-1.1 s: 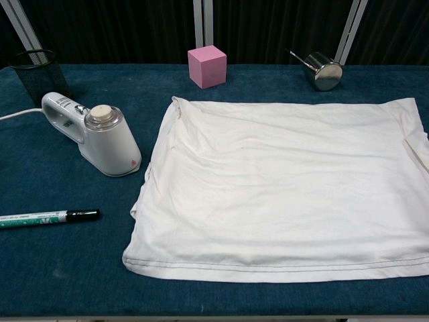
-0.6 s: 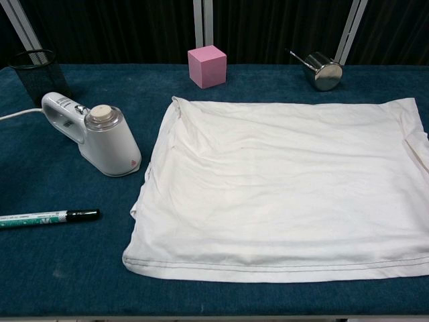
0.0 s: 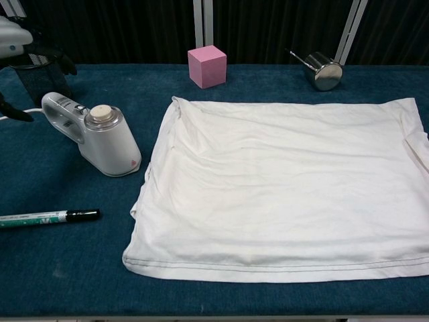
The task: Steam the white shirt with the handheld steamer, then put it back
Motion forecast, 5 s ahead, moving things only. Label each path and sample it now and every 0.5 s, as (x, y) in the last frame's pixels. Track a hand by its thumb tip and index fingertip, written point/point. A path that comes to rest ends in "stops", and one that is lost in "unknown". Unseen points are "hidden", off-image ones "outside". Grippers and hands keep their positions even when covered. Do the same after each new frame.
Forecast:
white handheld steamer: (95, 135) (95, 135) (95, 135) (95, 135) (94, 136) (91, 137) (105, 128) (127, 113) (196, 150) (185, 144) (163, 134)
left robot hand: (32, 120)/(74, 74) (54, 126)/(83, 96) (63, 136)/(88, 110) (64, 147)/(92, 114) (68, 153)/(87, 119) (72, 150)/(81, 126) (87, 142)/(92, 118) (108, 131)/(110, 105) (171, 159)/(184, 135) (163, 154)/(175, 130) (144, 145)/(154, 121)
right robot hand: outside outside outside outside outside outside outside (428, 200)/(398, 178) (428, 217)/(397, 201) stops

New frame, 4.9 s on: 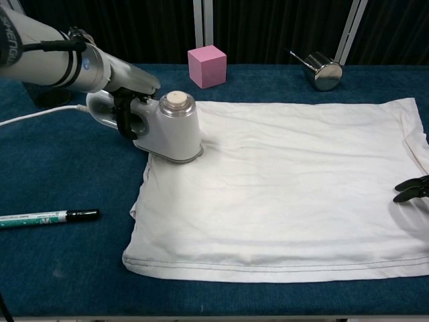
white handheld steamer: (153, 126) (190, 154) (183, 160) (150, 140) (183, 147) (212, 154) (182, 131) (138, 102) (83, 109) (82, 116) (82, 116)
left robot hand: (135, 138)/(145, 114) (166, 165)/(178, 140) (161, 172)/(172, 146) (131, 152)/(139, 127) (162, 159)/(169, 133) (189, 166)/(200, 141) (165, 146)/(170, 121) (125, 122)/(125, 95) (73, 130)/(70, 102) (68, 139)/(74, 101) (36, 116)/(48, 53)
right robot hand: (428, 217)/(393, 200) (428, 217)/(394, 201) (428, 217)/(394, 200) (428, 215)/(393, 198) (428, 214)/(392, 197) (428, 214)/(393, 197) (428, 213)/(392, 197) (428, 206)/(396, 188) (428, 181)/(410, 158) (428, 172)/(411, 149) outside

